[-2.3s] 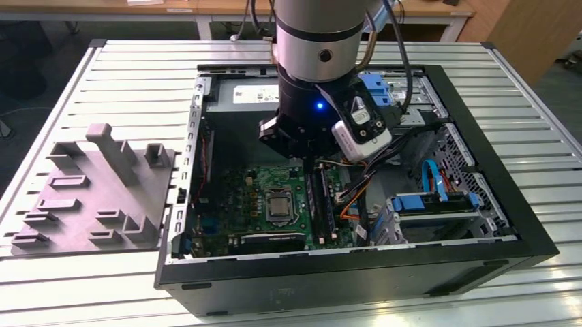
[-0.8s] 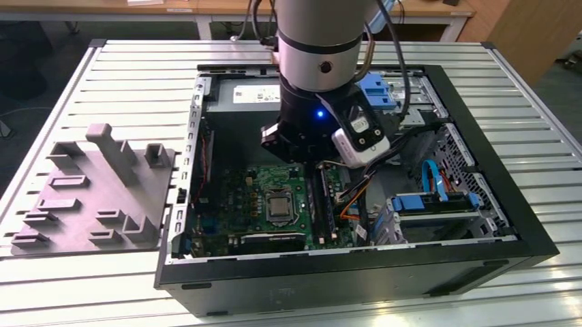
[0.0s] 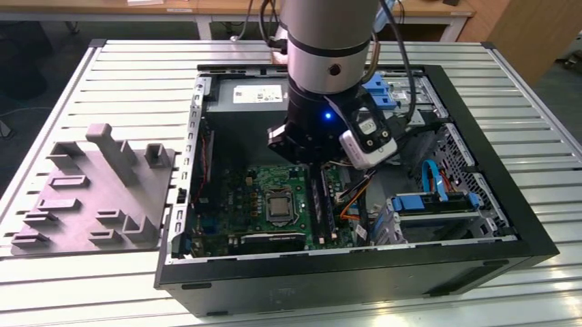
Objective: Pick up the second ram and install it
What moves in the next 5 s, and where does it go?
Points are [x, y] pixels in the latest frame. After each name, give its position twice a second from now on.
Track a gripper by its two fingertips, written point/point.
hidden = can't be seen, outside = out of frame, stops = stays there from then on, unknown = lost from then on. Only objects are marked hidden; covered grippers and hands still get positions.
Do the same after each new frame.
RAM stick: [317, 190] [321, 191] [324, 192] [327, 193] [328, 195] [329, 197] [329, 199] stops
gripper: [315, 178]/[314, 178] [319, 179]/[318, 179] [323, 179]/[322, 179] [325, 180]/[324, 180] [327, 180]/[326, 180] [327, 182]/[326, 182] [327, 184]/[326, 185] [326, 187]/[325, 187] stops

